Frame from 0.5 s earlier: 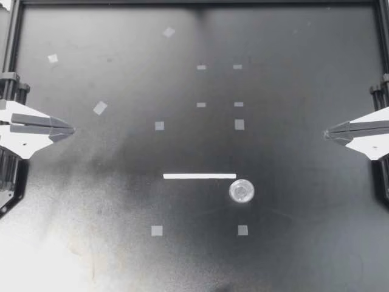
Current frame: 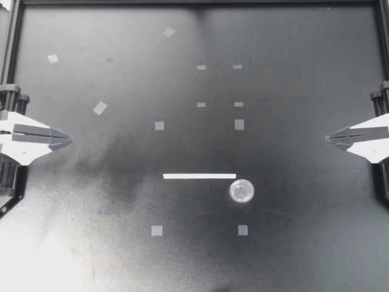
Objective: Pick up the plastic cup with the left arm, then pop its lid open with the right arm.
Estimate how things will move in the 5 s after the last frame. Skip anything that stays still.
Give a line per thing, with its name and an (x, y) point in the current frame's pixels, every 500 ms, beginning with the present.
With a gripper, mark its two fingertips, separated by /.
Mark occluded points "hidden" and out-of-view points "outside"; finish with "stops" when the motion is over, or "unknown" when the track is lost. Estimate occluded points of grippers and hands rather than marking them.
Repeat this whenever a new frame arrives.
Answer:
clear plastic cup: (241, 191) (241, 191) (241, 191) (241, 191) (241, 191) (241, 191) (241, 191) (241, 190) (241, 190) (240, 189) (226, 172)
clear round plastic lid: (242, 190) (242, 190) (242, 190) (242, 190) (242, 190) (242, 190) (242, 190) (245, 189) (249, 190) (248, 189) (231, 172)
robot's left gripper: (62, 138)/(62, 138) (114, 146)/(114, 147) (171, 153)/(170, 174) (193, 163)/(192, 185) (208, 173)/(206, 198) (223, 175)/(222, 200) (231, 177)/(229, 201) (232, 174)/(230, 199) (234, 174)/(233, 199) (235, 181)/(234, 192) (224, 168)/(223, 181)
robot's right gripper: (337, 136)/(337, 136) (296, 148)/(296, 148) (270, 162)/(270, 162) (257, 184)/(257, 184) (252, 186)/(252, 186) (252, 187)/(252, 187) (253, 187)/(253, 187) (255, 189)/(255, 189) (253, 189)/(253, 189) (253, 188)/(253, 188) (270, 186)/(272, 170)

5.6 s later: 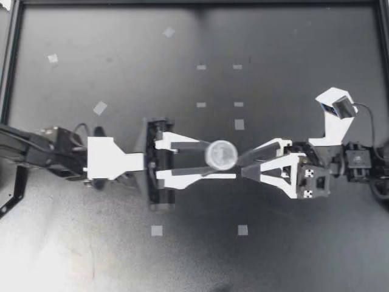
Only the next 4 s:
clear round plastic lid: (222, 155) (225, 180) (227, 206) (231, 226) (238, 226) stops
robot's left gripper: (207, 148)/(208, 163) (215, 150)/(216, 164) (216, 151)/(217, 165) (212, 150)/(212, 164) stops
robot's right gripper: (253, 170)/(244, 156) (257, 168)/(246, 153) (283, 160)/(263, 138) (284, 180)/(278, 132) (279, 183)/(274, 135) stops

